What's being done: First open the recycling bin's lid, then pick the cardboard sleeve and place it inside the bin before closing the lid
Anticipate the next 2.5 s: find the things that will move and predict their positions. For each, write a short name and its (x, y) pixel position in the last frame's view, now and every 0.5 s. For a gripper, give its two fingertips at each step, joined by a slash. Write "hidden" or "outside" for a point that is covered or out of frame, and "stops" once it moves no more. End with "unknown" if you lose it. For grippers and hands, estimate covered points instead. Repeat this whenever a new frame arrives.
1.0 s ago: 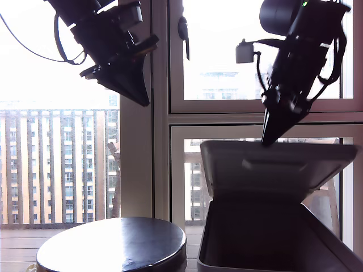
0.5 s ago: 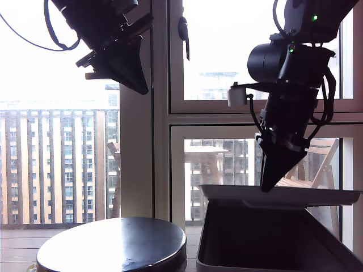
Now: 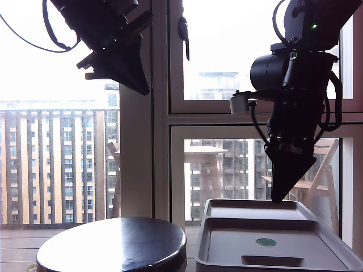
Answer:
left gripper: (145, 95)/(149, 92) (141, 101)/(145, 98) (115, 110)/(119, 106) (85, 94)/(88, 90) (26, 89)/(29, 85) outside
right gripper: (277, 203)/(274, 201) (271, 184)/(267, 182) (275, 113)/(271, 110) (309, 64)/(306, 61) (352, 43)/(349, 40) outside

